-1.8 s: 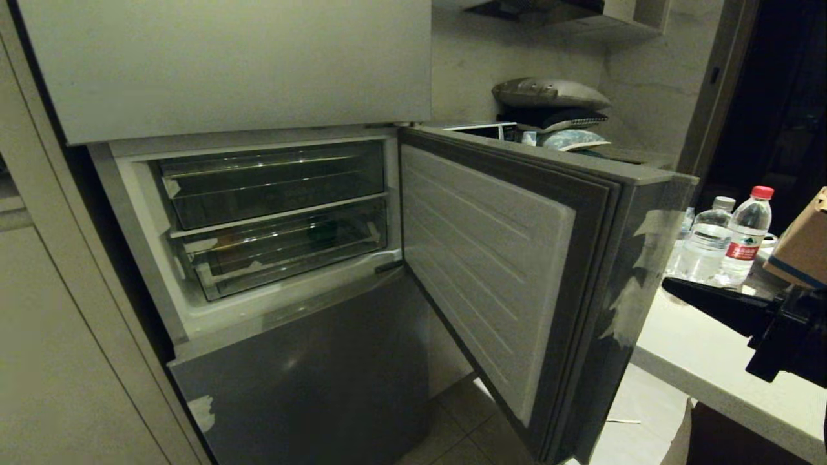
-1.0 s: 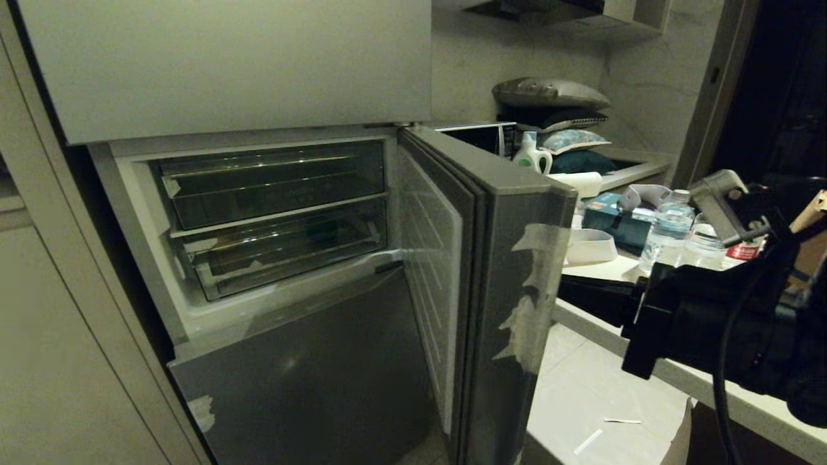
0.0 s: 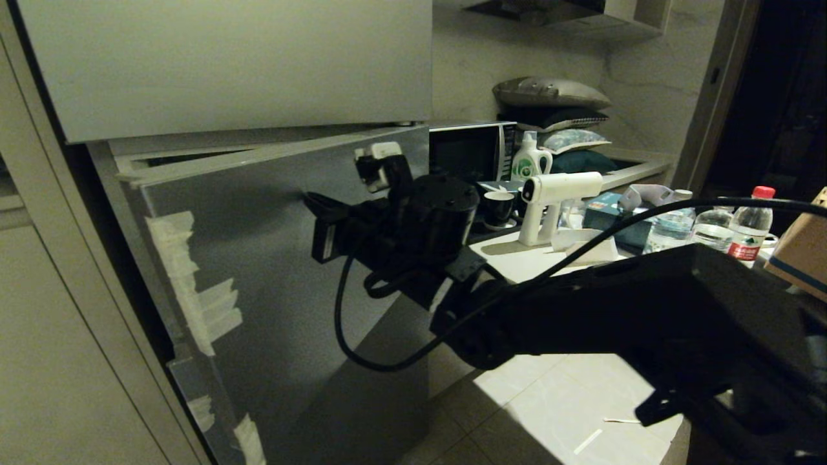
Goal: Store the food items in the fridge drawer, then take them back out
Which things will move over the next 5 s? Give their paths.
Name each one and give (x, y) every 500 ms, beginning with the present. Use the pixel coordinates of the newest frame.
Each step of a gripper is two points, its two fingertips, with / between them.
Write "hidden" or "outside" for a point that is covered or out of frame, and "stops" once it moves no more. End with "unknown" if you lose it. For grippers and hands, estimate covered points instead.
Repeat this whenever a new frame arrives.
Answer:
silver middle fridge door: (273, 267) (259, 253) (258, 252) (258, 251) (257, 251) (257, 250) (256, 249) (256, 249) (251, 240) (257, 229) (257, 229)
robot's left gripper: outside outside outside outside outside outside (151, 326)/(153, 327) (168, 255)/(171, 255) (141, 223)/(143, 223) (148, 228)/(150, 228) (139, 204)/(142, 203)
robot's right gripper: (318, 189)/(319, 189) (305, 225)/(306, 225) (283, 236)/(285, 236) (285, 235)/(287, 234) (286, 242)/(287, 242) (286, 245)/(288, 244) (287, 249)/(289, 249) (289, 250)/(291, 250) (300, 245)/(301, 245) (331, 251)/(332, 250) (419, 236)/(420, 236)

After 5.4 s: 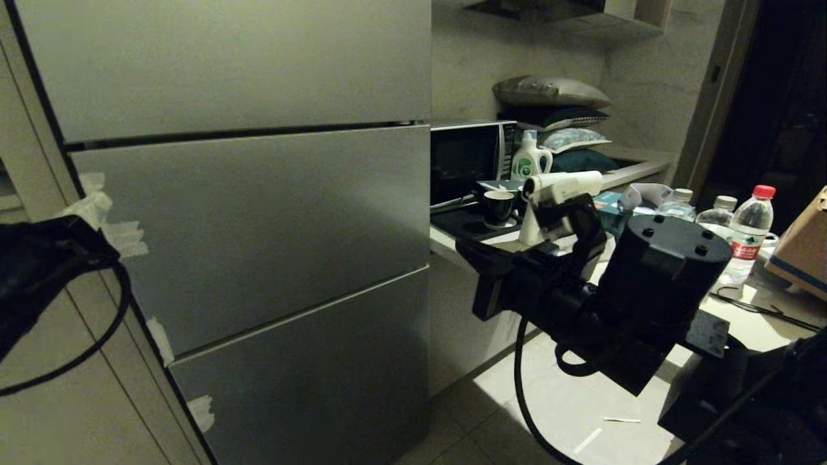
robot's left gripper: (100, 190)/(103, 190) (108, 264)/(111, 263) (101, 339)/(104, 339) (58, 423)/(62, 423) outside outside outside stops
robot's right gripper: (465, 234)/(466, 233) (526, 239)/(527, 238) (576, 256)/(578, 256) (573, 257)/(574, 257) (570, 258)/(571, 258) (569, 260)/(570, 260) (577, 269)/(578, 269) (595, 276)/(596, 276) (633, 275)/(634, 275) (653, 287)/(655, 287) (710, 334)/(711, 334)

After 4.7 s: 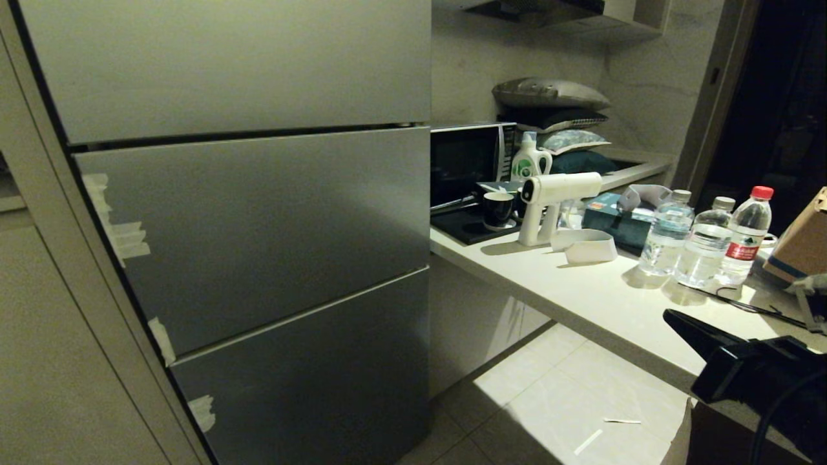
silver middle fridge door: (257, 229) (257, 229) (257, 229) (257, 229) (257, 229) (259, 229) (281, 230) (305, 231) (345, 230) stops
robot's right gripper: (671, 305)/(672, 305) (753, 362)/(755, 361) outside outside outside stops

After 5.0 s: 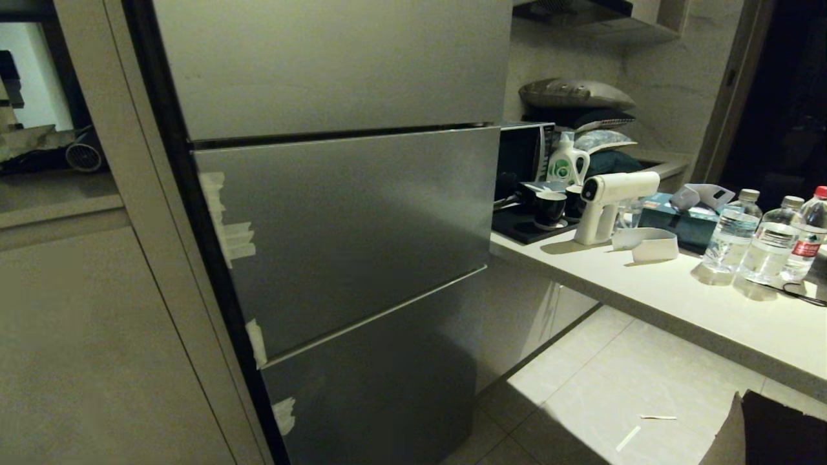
robot's left gripper: outside outside outside (30, 284)/(34, 283) (130, 222)/(132, 221) (138, 201)/(140, 200) (169, 198)/(171, 197) (198, 197)/(200, 197) (215, 200)/(216, 200) (233, 210)/(234, 210) (237, 213)/(239, 213)

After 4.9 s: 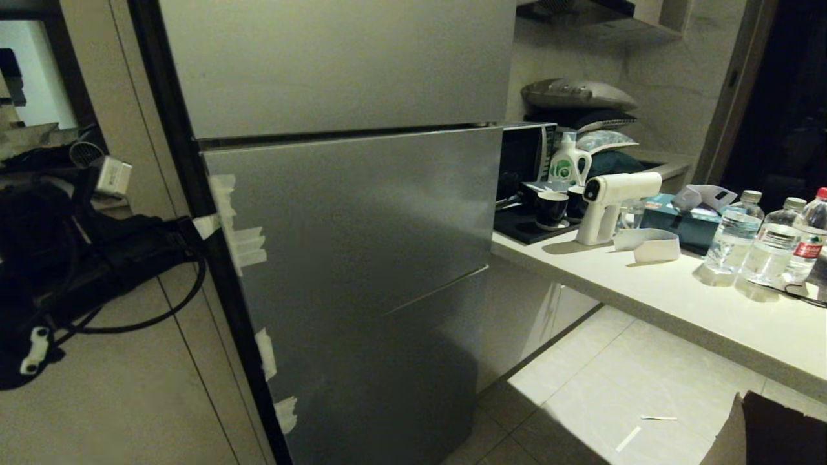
silver middle fridge door: (354, 235) (361, 246) (388, 268) (451, 286) (553, 284) (638, 279) (656, 269) (660, 263) (662, 261) (662, 261) (675, 264)
robot's left gripper: (237, 211)/(239, 211) (255, 237)/(256, 237) (300, 254)/(301, 255) (340, 270)/(342, 271) (305, 253)/(308, 254) (217, 251)/(219, 252) outside outside outside outside outside

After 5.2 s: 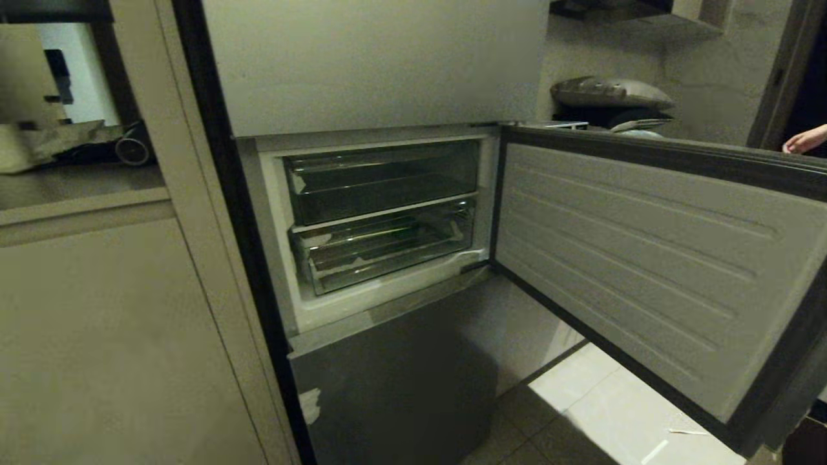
silver middle fridge door: (682, 266) (740, 292) (799, 319) hidden hidden hidden hidden hidden hidden hidden hidden
robot's right gripper: outside outside outside outside outside outside (645, 297)/(646, 297) (607, 269)/(633, 268) (581, 268)/(627, 268) (569, 256)/(620, 257) (575, 253)/(627, 257)

